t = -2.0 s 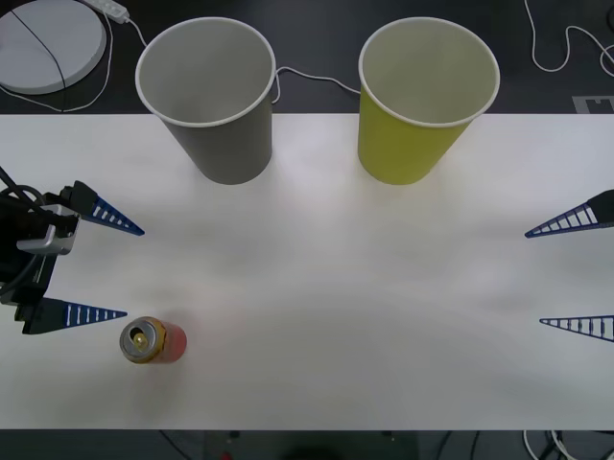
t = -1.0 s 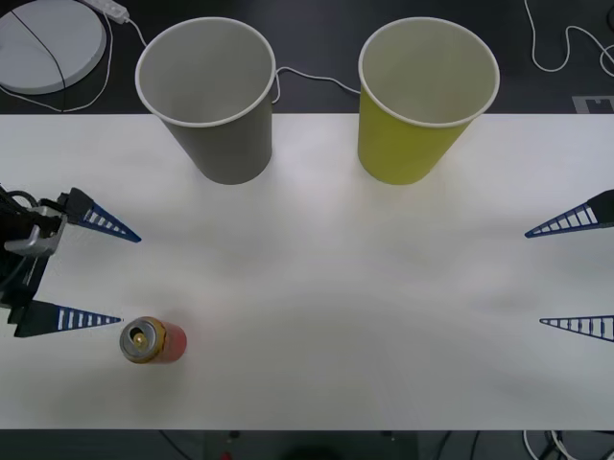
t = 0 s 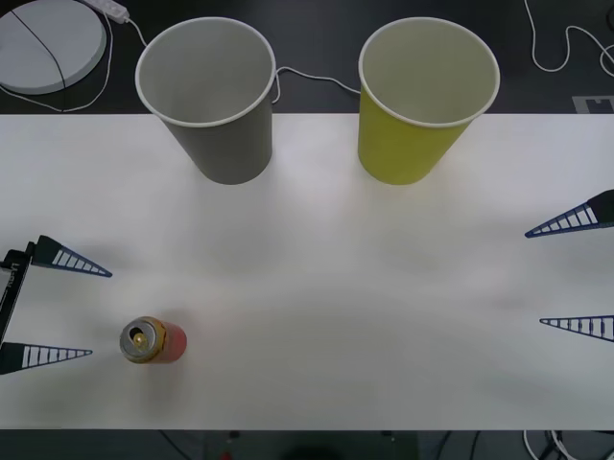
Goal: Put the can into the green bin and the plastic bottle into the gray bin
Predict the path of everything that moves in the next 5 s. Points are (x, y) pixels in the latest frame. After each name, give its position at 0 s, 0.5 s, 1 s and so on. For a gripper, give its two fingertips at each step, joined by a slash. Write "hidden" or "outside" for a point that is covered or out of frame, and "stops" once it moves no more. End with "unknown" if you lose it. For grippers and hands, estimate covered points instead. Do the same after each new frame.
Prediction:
red and gold soda can: (153, 340) (153, 340) (153, 340) (153, 340) (153, 340) (153, 340) (153, 342) (151, 335) (146, 323) (132, 303) (110, 276)
robot's left gripper: (91, 349)/(111, 278) (84, 375)/(102, 304) (87, 386)/(105, 316) (109, 393)/(125, 322) (140, 383)/(150, 314) (161, 379)/(168, 312) (171, 376)/(178, 316) (176, 353)/(177, 337) (174, 342)/(176, 326) (150, 319)/(153, 303) (125, 296)/(130, 280)

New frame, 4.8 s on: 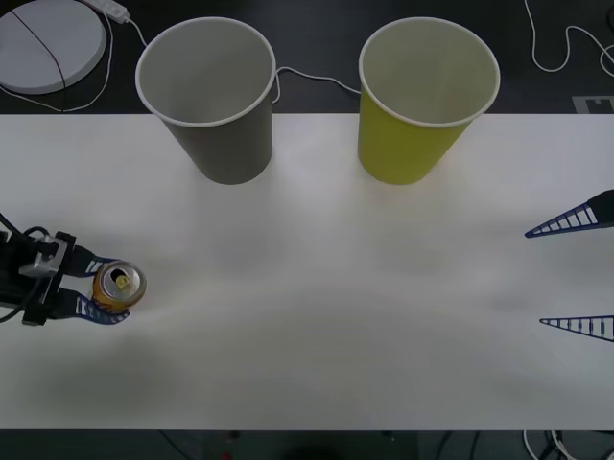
red and gold soda can: (118, 287) (97, 259) (100, 227) (108, 194) (162, 142) (232, 68) (353, 21) (438, 4) (461, 18) (454, 27) (433, 74)
robot's left gripper: (135, 306)/(139, 291) (116, 278)/(120, 262) (104, 248)/(107, 231) (133, 216)/(133, 198) (183, 169)/(180, 152) (251, 94)/(246, 78) (368, 34)/(360, 20) (449, 13)/outside (473, 27)/(461, 14) (462, 36)/(451, 23) (495, 45)/outside

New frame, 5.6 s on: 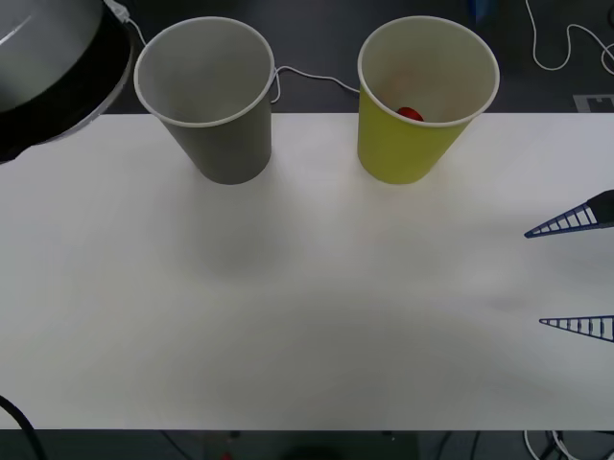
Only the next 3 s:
robot's left gripper: (476, 13)/outside (353, 34)/outside (240, 76)/(221, 15) (179, 145)/(176, 73) (136, 209)/(144, 130) (107, 262)/(126, 181) (97, 275)/(117, 196)

